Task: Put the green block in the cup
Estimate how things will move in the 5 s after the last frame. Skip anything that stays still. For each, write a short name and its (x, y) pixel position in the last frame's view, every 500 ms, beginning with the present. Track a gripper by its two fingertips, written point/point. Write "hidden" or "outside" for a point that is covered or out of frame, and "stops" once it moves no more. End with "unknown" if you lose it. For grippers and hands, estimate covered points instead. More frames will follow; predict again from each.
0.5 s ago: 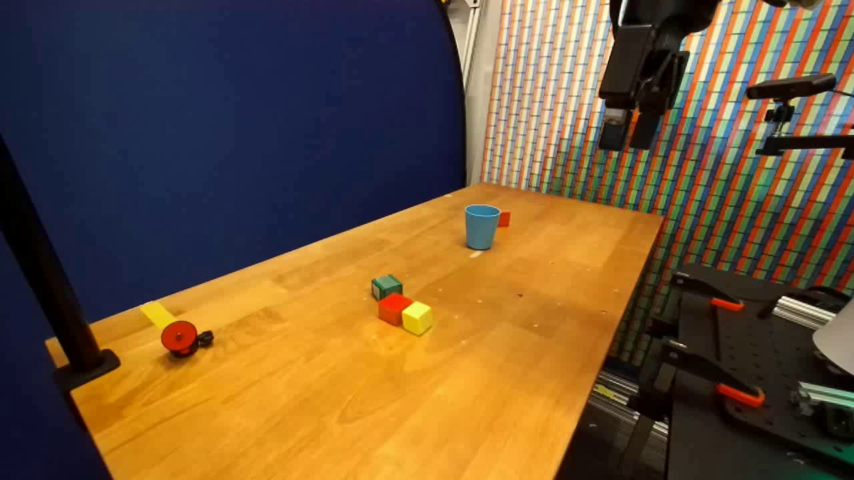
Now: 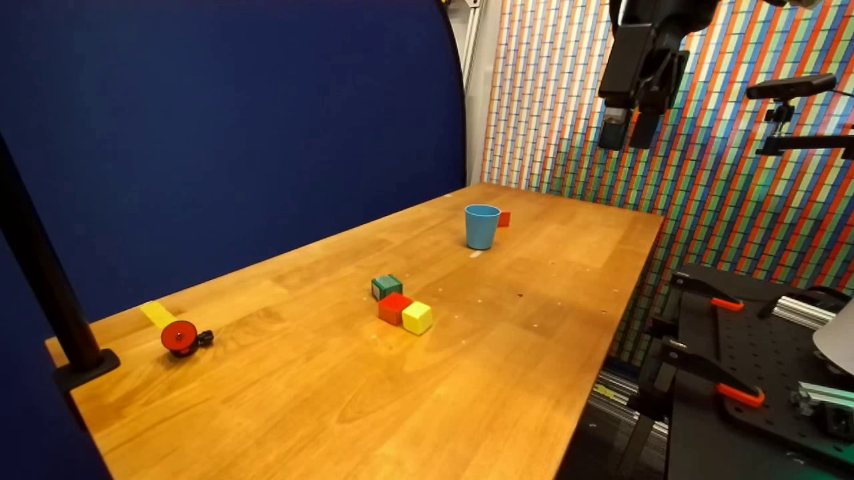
gripper: (636, 147)/(609, 149) (636, 148)/(609, 150) (620, 149)/(594, 159) (556, 158)/(519, 175) (471, 178)/(423, 195) (430, 215)/(382, 233) (421, 233)/(378, 254) (416, 246)/(378, 267) (411, 266)/(375, 287) (405, 282)/(381, 295) (402, 290)/(385, 299)

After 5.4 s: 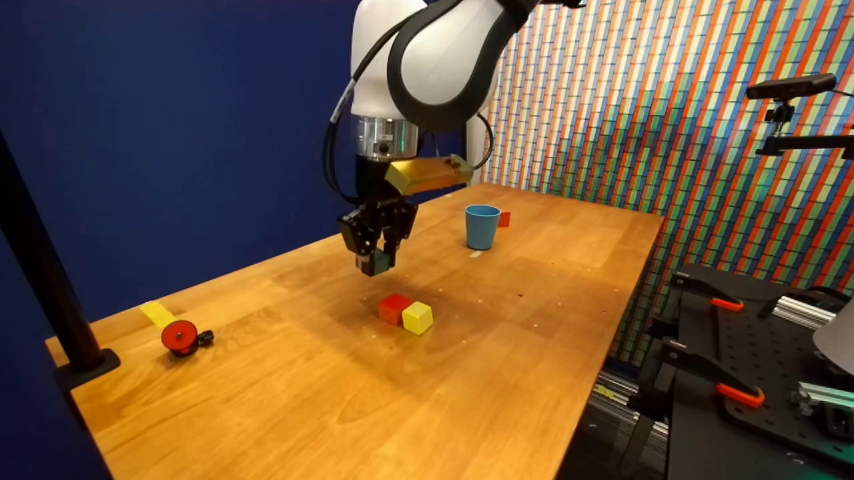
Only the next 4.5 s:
green block: (375, 263) (399, 192) (443, 164) (478, 165) (491, 181) (490, 190) (487, 198) (484, 205) hidden hidden
gripper: (388, 266)/(370, 274) (410, 197)/(390, 200) (453, 167)/(434, 167) (488, 171)/(469, 170) (500, 186)/(481, 185) (501, 203)/(482, 203) (493, 202)/(475, 201) (494, 209)/(475, 208) (504, 204)/(465, 202) (507, 187)/(467, 190)

